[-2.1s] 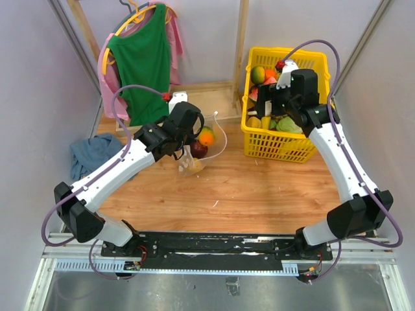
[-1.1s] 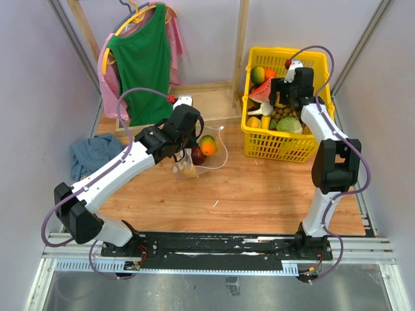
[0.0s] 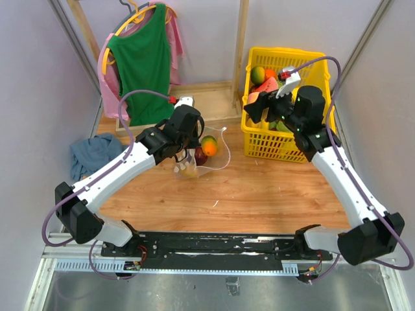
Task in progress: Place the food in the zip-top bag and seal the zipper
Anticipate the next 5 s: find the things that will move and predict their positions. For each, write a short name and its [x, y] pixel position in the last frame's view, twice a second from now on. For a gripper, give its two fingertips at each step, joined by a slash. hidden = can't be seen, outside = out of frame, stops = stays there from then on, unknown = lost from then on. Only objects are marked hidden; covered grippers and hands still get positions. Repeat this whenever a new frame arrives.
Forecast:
peach: [255, 101] [223, 131] [212, 145] [204, 166] [202, 165] [202, 165] [204, 166] [204, 167] [204, 167] [206, 167] [208, 167]
white garlic bulb: hidden [264, 110] [263, 109] [263, 109] hidden [262, 110] [261, 111] [260, 111] [270, 106] [280, 102] [264, 108]
pale yellow fruit: [189, 170] [192, 171] [193, 173] [190, 175] [189, 174] [190, 174] [191, 175] [192, 176] [191, 176] [193, 176] [195, 177]
robot's right gripper: [246, 106]/[264, 100] [212, 139]/[224, 126] [203, 152]/[216, 138] [206, 153]/[221, 138] [234, 120]/[258, 109] [263, 109]/[283, 111] [262, 102]/[273, 105] [260, 104]/[263, 105] [270, 102]/[271, 102] [289, 96]/[290, 96] [273, 101]/[274, 100]

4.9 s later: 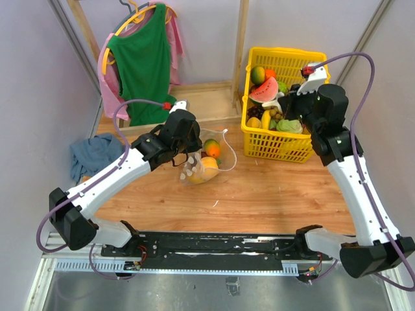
clear polka-dot zip-top bag: [207, 156] [207, 157] [207, 157] [207, 157] [207, 158] [205, 158] [203, 159] [204, 159] [205, 161] [202, 161] [200, 164]
peach: [208, 167] [208, 167] [208, 167] [210, 167] [209, 167] [206, 168] [203, 169] [203, 170] [203, 172] [200, 172] [199, 174]
white garlic bulb: [274, 103] [238, 121] [219, 143] [208, 150] [204, 152] [201, 152] [199, 154] [200, 155] [204, 157] [200, 156] [201, 158]
green and orange mango: [212, 148] [209, 150] [211, 149] [212, 152] [210, 149] [207, 149] [204, 151] [205, 153] [208, 154] [205, 155] [206, 158]
pale yellow fruit: [195, 177] [195, 179] [195, 178] [197, 178] [197, 180] [193, 180] [189, 181] [189, 182] [189, 180] [185, 179] [184, 181]
robot's left gripper: [201, 142]/[201, 142] [201, 143]/[201, 143] [201, 142]/[201, 142] [202, 142]/[202, 142] [201, 143]/[201, 143] [198, 143]/[198, 143] [194, 145]/[194, 145] [200, 144]/[200, 144] [209, 151]/[209, 151] [204, 149]/[204, 149] [200, 150]/[200, 150]
robot's right gripper: [280, 98]/[281, 98] [245, 117]/[245, 117] [220, 140]/[221, 139] [210, 145]/[211, 144] [206, 144]/[219, 136] [234, 116]/[254, 108] [256, 115]/[274, 112] [247, 121]/[261, 120] [247, 131]/[260, 130] [252, 124]/[265, 123] [262, 118]/[276, 117]

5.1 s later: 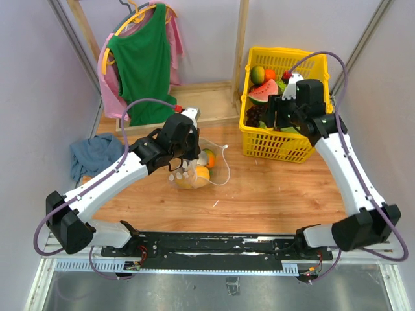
clear polka-dot zip-top bag: [200, 165] [200, 165] [200, 165] [204, 166] [204, 164] [206, 158] [200, 158] [198, 158] [199, 160] stops
peach: [199, 176] [199, 176] [200, 176] [203, 176] [204, 175] [205, 169] [198, 167] [195, 167] [196, 169] [197, 171] [200, 171]
white garlic bulb: [202, 159] [202, 159] [202, 159] [202, 157] [201, 157] [202, 151] [196, 150] [193, 150] [194, 152] [196, 154] [199, 153]
yellow-orange lemon: hidden hidden hidden [219, 165] [218, 166] [220, 160] [213, 159] [210, 159] [211, 162] [212, 164] [215, 165]
yellow banana: hidden hidden [270, 121] [270, 121] [270, 121] hidden [270, 121] [270, 121] [270, 121] [271, 119] [274, 112]
green and orange mango: [207, 159] [208, 159] [208, 158] hidden [209, 156] [208, 149] [201, 147] [198, 148] [199, 150] [202, 152] [205, 152]
pale yellow fruit: [184, 181] [184, 181] [184, 181] [189, 185] [190, 185] [194, 181] [187, 179] [184, 178] [184, 180] stops
robot's left gripper: [200, 150]/[200, 150] [200, 150]/[200, 150] [200, 150]/[200, 150] [201, 150]/[201, 150] [200, 148]/[200, 148] [199, 143]/[199, 143] [192, 142]/[192, 142] [190, 141]/[190, 141] [191, 144]/[191, 144] [192, 145]/[192, 145] [195, 145]/[195, 145]
robot's right gripper: [263, 119]/[277, 117] [225, 145]/[236, 136] [207, 163]/[216, 153] [205, 165]/[220, 152] [218, 155]/[236, 142] [242, 132]/[265, 124] [262, 124]/[285, 123] [260, 123]/[278, 124] [262, 120]/[277, 123] [267, 121]/[275, 122] [271, 105]/[279, 106]

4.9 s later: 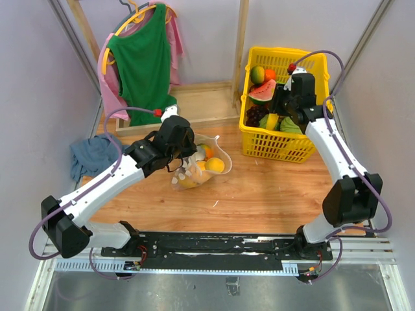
clear polka-dot zip-top bag: [201, 161] [203, 161] [206, 161] [206, 162] [204, 164] [204, 164] [203, 164] [213, 156] [216, 159] stops
peach: [200, 171] [202, 171] [206, 172] [207, 173] [204, 173] [204, 174] [204, 174] [219, 167] [217, 166] [221, 163] [223, 161]
yellow-orange lemon: [215, 165] [216, 165] [220, 165] [222, 165] [222, 168] [221, 169] [221, 170] [218, 156] [210, 142] [210, 140] [210, 138]
yellow banana: [274, 113] [274, 105] [235, 129] [221, 138] [209, 164] [206, 170] [206, 170] [212, 172] [219, 177] [223, 176] [225, 175]
green and orange mango: [205, 152] [207, 152] [210, 152] [212, 152] hidden hidden hidden hidden [213, 153] stops
robot's left gripper: [195, 145]/[195, 145] [196, 144]/[196, 144] [199, 144]/[199, 144] [201, 144]/[201, 144] [202, 146]/[202, 146] [202, 147]/[202, 147] [202, 147]/[202, 147] [202, 148]/[202, 148] [211, 156]/[213, 155] [197, 147]/[210, 145] [188, 136]/[200, 135]
robot's right gripper: [270, 106]/[279, 106] [273, 102]/[282, 102] [230, 130]/[238, 128] [216, 140]/[224, 137] [207, 156]/[220, 151] [214, 156]/[231, 147] [228, 170]/[241, 164] [226, 152]/[226, 152] [225, 139]/[225, 139] [229, 135]/[229, 134] [224, 134]/[224, 133]

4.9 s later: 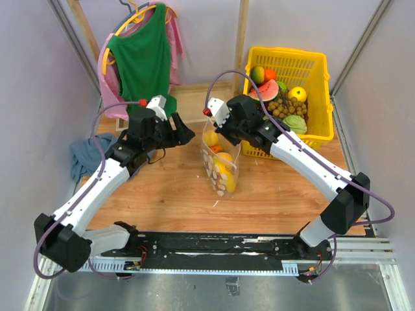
clear polka-dot zip-top bag: [220, 159] [218, 159] [213, 159] [205, 159] [203, 159] [204, 159] [215, 159] [225, 157] [229, 157] stops
peach: [224, 161] [222, 161] [217, 162] [208, 162] [206, 162] [206, 160] [219, 159] [230, 157] stops
yellow-orange lemon: [211, 138] [209, 139] [204, 140] [191, 142] [186, 144] [183, 150] [193, 152] [204, 148] [209, 148] stops
yellow banana: [225, 175] [224, 176] [220, 176] [213, 175] [211, 174] [212, 170] [227, 168] [238, 166] [243, 166] stops
green and orange mango: [216, 150] [214, 151] [209, 151] [196, 154] [191, 158] [190, 160] [202, 160] [213, 158] [218, 158] stops
dark red apple: hidden hidden hidden hidden [196, 175] [196, 175] [209, 174] [220, 172] [225, 171] stops
robot's left gripper: [181, 136]/[195, 134] [196, 132]/[207, 130] [201, 135]/[201, 135] [188, 137]/[188, 137] [186, 139]/[186, 139] [182, 141]/[184, 138] [175, 142]/[184, 140] [176, 147]/[191, 151] [178, 134]/[191, 145] [191, 135]/[197, 149] [200, 139]/[201, 146]
robot's right gripper: [225, 134]/[225, 134] [222, 134]/[222, 133] [219, 139]/[226, 129] [221, 155]/[238, 134] [216, 168]/[230, 149] [223, 155]/[223, 154] [237, 151]/[237, 150] [251, 150]/[251, 150] stops

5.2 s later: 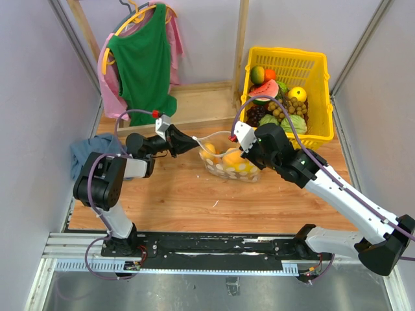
clear polka-dot zip-top bag: [228, 157] [214, 155] [209, 158] [209, 163] [206, 165] [206, 165] [206, 167] [205, 169] [206, 167] [208, 165] [207, 161]
peach: [233, 157] [218, 156] [202, 161] [202, 164] [203, 165] [203, 165] [202, 168] [203, 169] [203, 167] [201, 161] [198, 158]
yellow-orange lemon: [207, 151] [201, 148] [214, 156] [214, 162] [213, 163] [213, 162] [212, 164] [212, 166] [213, 164] [215, 163] [213, 160]
yellow banana: [241, 167] [222, 167] [219, 172] [215, 174] [216, 172] [216, 172] [217, 174] [217, 174] [216, 173] [211, 175] [212, 172]
green and orange mango: [217, 159] [197, 157] [188, 165] [184, 167] [183, 172] [184, 172] [184, 175] [185, 178] [185, 173] [185, 170] [185, 167]
dark red apple: [224, 171] [207, 170] [202, 176] hidden hidden hidden hidden hidden hidden [199, 177] [197, 174]
robot's left gripper: [200, 144]/[200, 144] [197, 137]/[197, 137] [191, 145]/[191, 145] [191, 153]/[191, 153] [191, 155]/[191, 155] [191, 155]/[192, 156] [193, 156]/[194, 157] [194, 158]/[194, 158] [192, 154]/[192, 154] [187, 145]/[187, 145] [180, 142]/[180, 142]
robot's right gripper: [251, 153]/[251, 152] [249, 155]/[251, 151] [233, 156]/[244, 137] [200, 149]/[204, 132] [190, 153]/[191, 143] [190, 149]/[190, 148] [189, 155]/[189, 154] [195, 153]/[195, 152] [208, 152]/[208, 151] [229, 151]/[229, 150] [250, 152]/[251, 151]

